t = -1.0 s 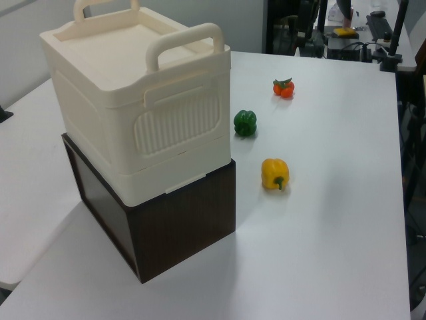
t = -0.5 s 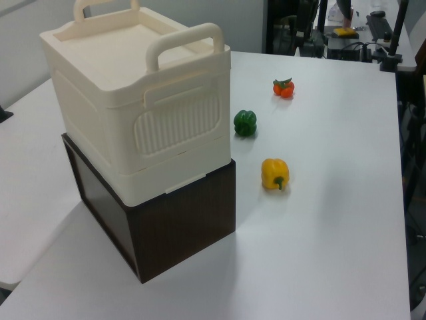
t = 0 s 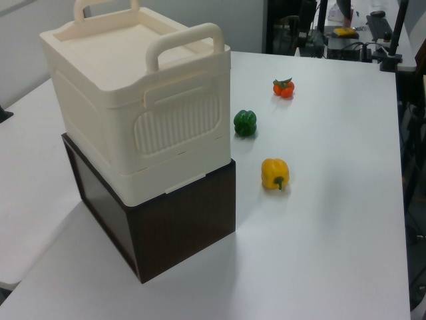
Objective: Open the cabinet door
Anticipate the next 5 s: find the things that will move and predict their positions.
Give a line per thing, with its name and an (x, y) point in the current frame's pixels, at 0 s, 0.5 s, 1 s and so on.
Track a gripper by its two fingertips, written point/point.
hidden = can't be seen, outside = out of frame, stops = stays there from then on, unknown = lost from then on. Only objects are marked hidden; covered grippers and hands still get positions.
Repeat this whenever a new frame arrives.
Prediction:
gripper: (304, 40)/(300, 49) (293, 45)/(307, 55) (275, 55)/(294, 65) (258, 71)/(271, 78) (238, 81)/(246, 86) (230, 87)/(235, 91) (220, 86)/(226, 91) (218, 89)/(223, 93) (219, 91)/(222, 93) (221, 90)/(225, 93) (233, 87)/(236, 89)

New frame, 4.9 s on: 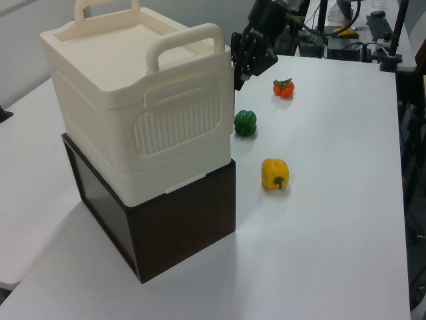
cream plastic cabinet door: (199, 82) (203, 80) (207, 78) (211, 74) (214, 68) (214, 63) (211, 58) (205, 54) stops
gripper: (231, 88)/(234, 90) (239, 84)/(242, 87) (247, 80)/(250, 82) (253, 75)/(256, 78) (260, 72)/(262, 73) (259, 65)/(262, 68) (254, 50)/(256, 54) (242, 39)/(243, 44) (238, 31)/(239, 36) (239, 19)/(239, 27) (252, 9)/(252, 22)

